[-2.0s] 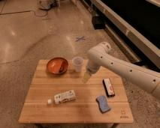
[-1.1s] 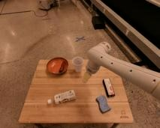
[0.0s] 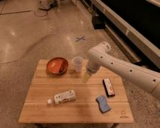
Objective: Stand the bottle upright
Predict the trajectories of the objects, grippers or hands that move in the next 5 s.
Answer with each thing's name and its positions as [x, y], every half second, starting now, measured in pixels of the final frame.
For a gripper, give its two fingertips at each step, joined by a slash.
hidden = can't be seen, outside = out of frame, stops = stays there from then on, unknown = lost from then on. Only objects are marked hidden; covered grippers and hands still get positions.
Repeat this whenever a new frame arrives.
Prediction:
clear plastic bottle with white label and cap: [63, 98] [63, 98] [63, 98] [63, 98] [63, 98] [63, 98] [63, 98] [64, 97] [69, 95] [75, 93] [82, 90]
robot's right gripper: [93, 70]/[85, 83] [93, 70]/[85, 83] [84, 75]/[78, 90] [71, 82]/[69, 98] [66, 86]/[66, 102] [61, 89]/[62, 106] [59, 92]/[59, 107] [61, 96]/[61, 102] [66, 95]/[66, 96] [73, 91]/[73, 93] [80, 86]/[78, 95]

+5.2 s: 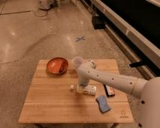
clear plastic bottle with white label and cap: [84, 89] [86, 89] [86, 89] [86, 89] [86, 89] [86, 89] [85, 89] [81, 89] [77, 87] [74, 85] [72, 85]
robot's right gripper: [82, 84]/[80, 96] [84, 83]/[82, 96] [82, 84]/[81, 97] [82, 81]/[82, 95] [83, 80]/[85, 94] [82, 82]/[86, 95] [79, 86]/[80, 93] [76, 89]/[77, 90] [73, 86]/[73, 87] [68, 82]/[68, 83] [68, 81]/[68, 82]

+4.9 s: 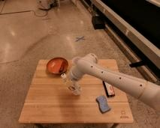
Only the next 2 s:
robot's right gripper: [67, 81]/[67, 82] [69, 80]/[68, 81] [71, 81]/[71, 82] [73, 80]/[71, 86] [75, 77]/[71, 93]

